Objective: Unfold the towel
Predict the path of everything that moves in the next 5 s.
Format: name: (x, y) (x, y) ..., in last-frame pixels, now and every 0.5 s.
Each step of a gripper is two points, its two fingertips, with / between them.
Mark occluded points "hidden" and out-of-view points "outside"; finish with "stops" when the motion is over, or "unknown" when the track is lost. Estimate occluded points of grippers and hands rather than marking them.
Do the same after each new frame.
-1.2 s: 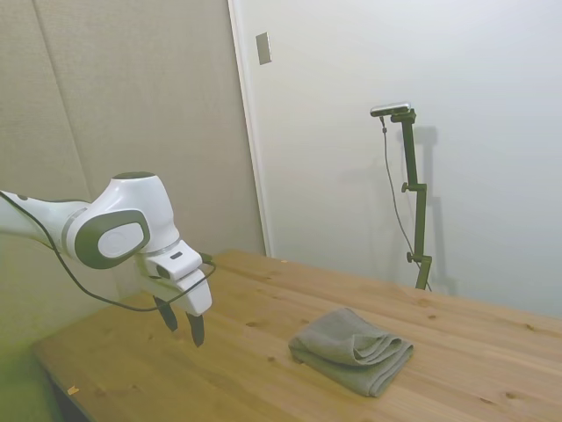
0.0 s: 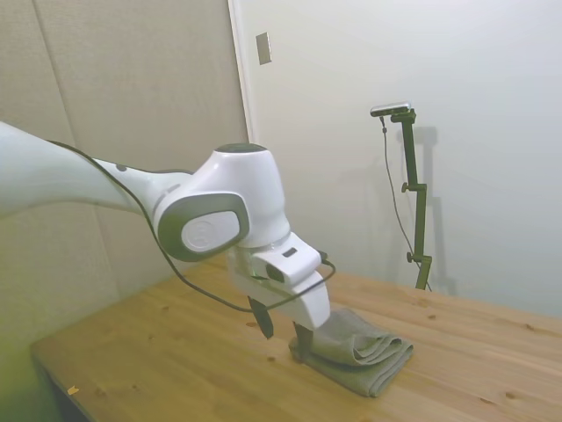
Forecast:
gripper: (307, 358)/(274, 337) (373, 376)/(333, 347) (393, 381)/(356, 341) (397, 384)/(362, 344) (367, 377)/(337, 341) (367, 378)/(337, 344) (367, 375)/(340, 345) (359, 369)/(346, 356) (353, 361)/(352, 360) (354, 334)/(354, 334) (340, 303)/(340, 303)

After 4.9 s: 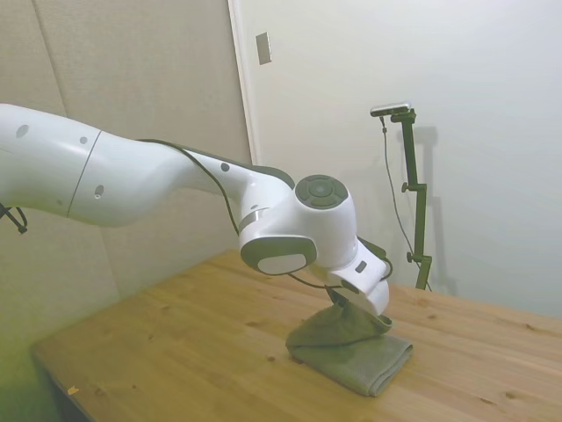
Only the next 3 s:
gray towel: (349, 345) (342, 333) (331, 333) (316, 334) (306, 336) (304, 338) (302, 339)
gripper: (344, 307)/(344, 307) (313, 275)/(313, 275) (275, 280)/(275, 280) (247, 291)/(247, 291) (232, 298)/(232, 298) (234, 300)/(231, 300) (249, 296)/(237, 293)

